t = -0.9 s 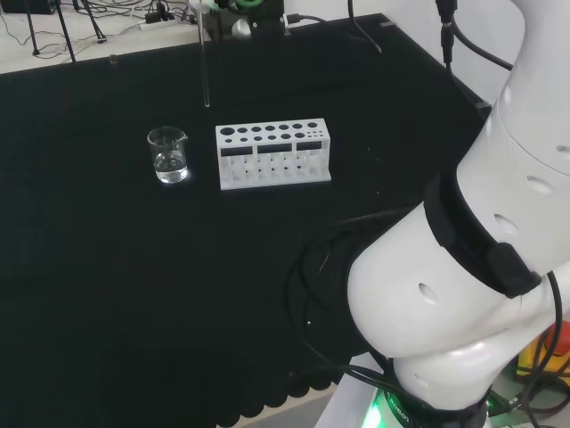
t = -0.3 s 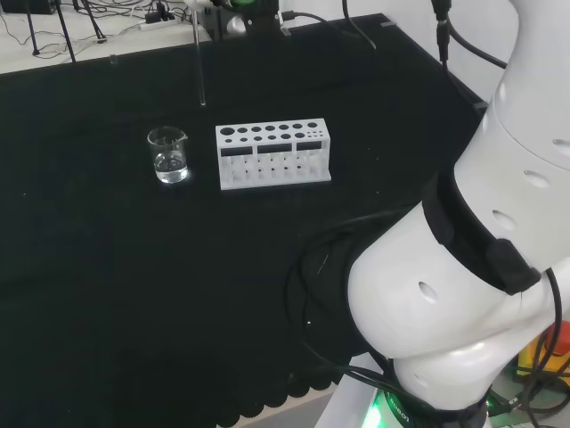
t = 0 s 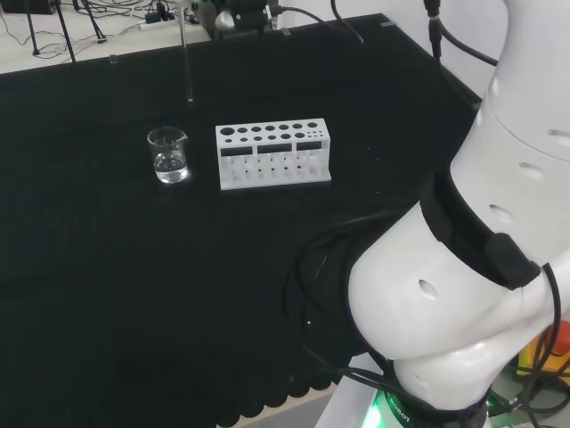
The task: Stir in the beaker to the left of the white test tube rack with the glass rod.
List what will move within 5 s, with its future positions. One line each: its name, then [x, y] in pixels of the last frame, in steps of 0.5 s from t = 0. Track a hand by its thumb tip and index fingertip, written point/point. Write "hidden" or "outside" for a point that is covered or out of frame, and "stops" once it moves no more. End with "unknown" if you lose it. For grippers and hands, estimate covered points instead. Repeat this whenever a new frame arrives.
glass rod: [184, 44] [161, 62] [142, 74] [148, 75] [155, 81] [161, 95] [163, 106] [160, 112] [157, 117] [166, 118] [164, 122]
five-fingered robot hand: [184, 0]/[176, 0] [159, 15]/[150, 12] [139, 25]/[130, 22] [144, 27]/[136, 24] [150, 32]/[142, 29] [158, 46]/[149, 44] [160, 58]/[152, 56] [156, 64]/[147, 61] [152, 70]/[143, 67] [163, 71]/[154, 69] [161, 75]/[152, 73]

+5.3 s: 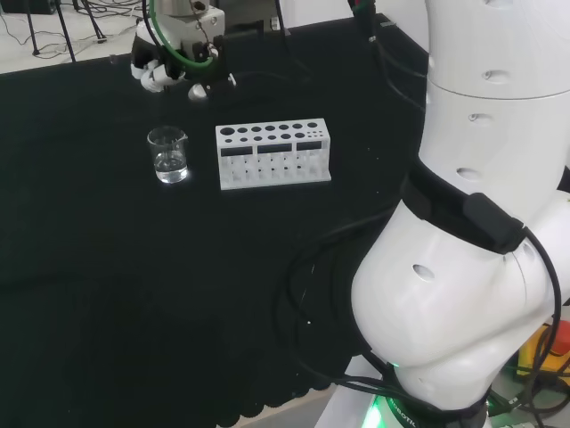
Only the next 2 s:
glass rod: [159, 125] [156, 114] [170, 116] [156, 119] [161, 118]
five-fingered robot hand: [154, 78]/[145, 76] [151, 67]/[142, 64] [167, 69]/[159, 66] [151, 72]/[142, 70] [158, 71]/[149, 69]

